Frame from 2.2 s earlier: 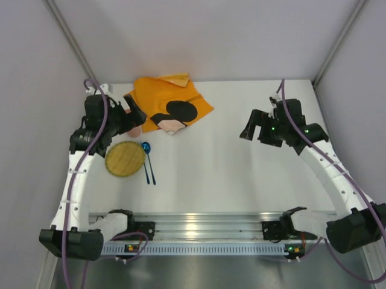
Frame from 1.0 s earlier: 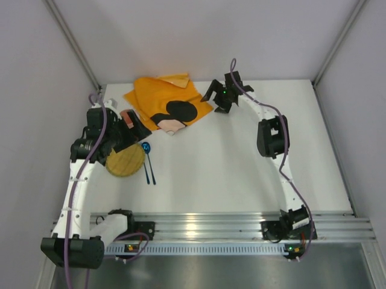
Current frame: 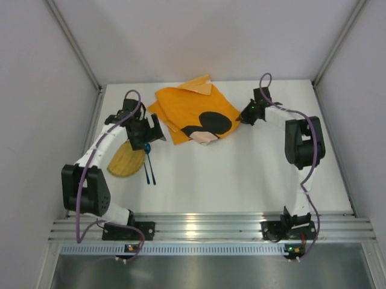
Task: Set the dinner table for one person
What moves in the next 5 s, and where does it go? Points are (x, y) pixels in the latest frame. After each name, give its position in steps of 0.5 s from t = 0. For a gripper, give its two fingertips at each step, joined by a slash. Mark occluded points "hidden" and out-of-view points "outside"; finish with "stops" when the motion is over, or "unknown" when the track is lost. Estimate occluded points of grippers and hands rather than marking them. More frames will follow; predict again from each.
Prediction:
orange Mickey Mouse placemat: (194, 112) (210, 120) (210, 121) (212, 121) (218, 123) (221, 131) (218, 139) stops
robot's left gripper: (147, 147)/(165, 139) (183, 150)/(199, 147) (175, 153)/(191, 150) (189, 144)/(189, 144) (166, 137)/(166, 137) (162, 147)/(162, 147) (148, 166)/(167, 157) (168, 161)/(175, 158) (172, 159)/(175, 158) stops
robot's right gripper: (236, 120)/(237, 120) (247, 139)/(247, 139) (248, 136)/(248, 136) (247, 138)/(248, 138) (280, 137)/(280, 137) (274, 155)/(274, 156) (271, 152)/(287, 167) (245, 111)/(245, 111) (241, 108)/(241, 108) (245, 111)/(251, 114) (246, 118)/(246, 118)

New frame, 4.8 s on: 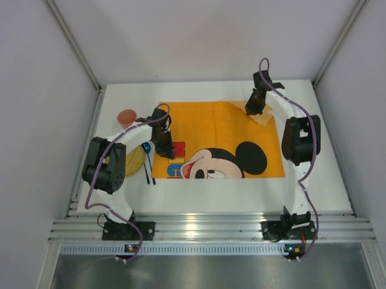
pink cup: (130, 123) (130, 123) (130, 123) (130, 123) (130, 123) (130, 123) (139, 120) (162, 112) (187, 121) (192, 128) (226, 114)
robot's left gripper: (173, 158)/(174, 157) (173, 158)/(173, 158) (171, 159)/(171, 159) (159, 143)/(162, 142) (119, 119)/(130, 113) (116, 129)/(125, 123) (124, 122)/(124, 122) (159, 112)/(160, 112) (174, 116)/(175, 116) (177, 120)/(190, 121) (141, 122)/(163, 118)
robot's right gripper: (247, 114)/(247, 114) (245, 117)/(245, 117) (251, 100)/(257, 104) (256, 91)/(268, 100) (256, 125)/(269, 133) (256, 129)/(270, 137) (254, 130)/(268, 137) (190, 104)/(204, 106) (192, 118)/(200, 119) (202, 126)/(202, 126) (241, 110)/(241, 110)

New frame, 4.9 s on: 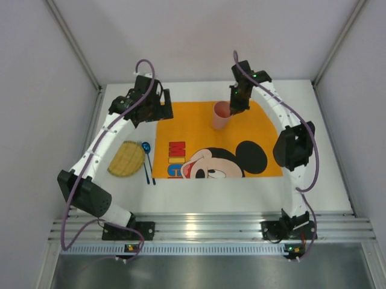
pink cup: (221, 115) (256, 104) stops
round woven yellow plate: (125, 158) (125, 158) (125, 158) (123, 158) (114, 157) (123, 145) (178, 125) (205, 131) (212, 138) stops
blue fork: (145, 163) (145, 163) (145, 163) (144, 163) (129, 163) stops
robot's left gripper: (148, 118)/(170, 115) (134, 148)/(154, 141) (131, 162)/(150, 156) (129, 163)/(144, 163) (129, 158)/(129, 158) (138, 139)/(138, 139) (189, 119)/(189, 119) (216, 135)/(216, 135) (215, 126)/(233, 134) (123, 148)/(143, 141) (139, 159)/(152, 155)
robot's right gripper: (233, 114)/(233, 114) (266, 105)/(266, 105) (256, 102)/(271, 107) (257, 105)/(274, 111) (257, 116)/(273, 121) (257, 118)/(273, 124) (268, 121)/(285, 127) (282, 136)/(301, 145) (283, 141)/(302, 149) (276, 146)/(294, 154) (273, 144)/(290, 152)

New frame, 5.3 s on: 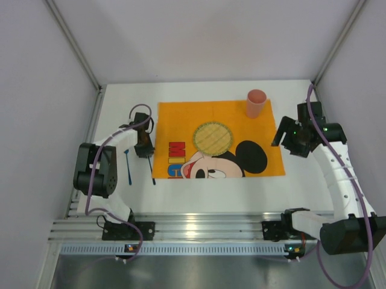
blue spoon: (150, 162) (150, 142) (169, 113) (197, 115) (213, 118) (233, 130) (244, 140) (248, 139) stops
blue fork: (127, 163) (127, 163) (127, 163) (127, 163) (127, 163) (127, 163) (127, 163) (127, 163) (127, 163) (127, 160) (135, 139)
robot's left gripper: (147, 157)/(150, 156) (140, 141)/(140, 141) (172, 103)/(172, 103) (197, 109)/(197, 109) (192, 118)/(202, 116) (140, 143)/(160, 139) (118, 159)/(135, 152) (117, 162)/(133, 156) (123, 165)/(131, 162) (125, 157)/(125, 157) (127, 141)/(127, 141)
robot's right gripper: (273, 144)/(291, 152) (245, 139)/(262, 144) (199, 129)/(209, 133) (197, 138)/(201, 140) (202, 142)/(202, 142) (239, 148)/(239, 148) (246, 153)/(246, 153) (246, 154)/(254, 158) (255, 148)/(265, 151) (260, 151)/(270, 155) (262, 153)/(271, 156)

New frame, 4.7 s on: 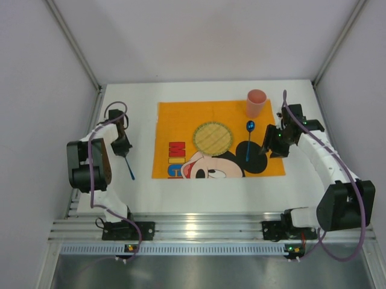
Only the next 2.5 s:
blue fork: (126, 159) (140, 125) (165, 133) (173, 135) stops
robot's left gripper: (124, 156)/(124, 156) (140, 120)/(140, 120) (172, 130)/(172, 130) (163, 121)/(182, 118) (145, 145)/(165, 140) (143, 141)/(162, 136)
robot's right gripper: (261, 153)/(270, 156) (263, 155)/(272, 158) (267, 165)/(276, 168) (267, 153)/(288, 159) (260, 165)/(278, 172) (257, 162)/(274, 171)

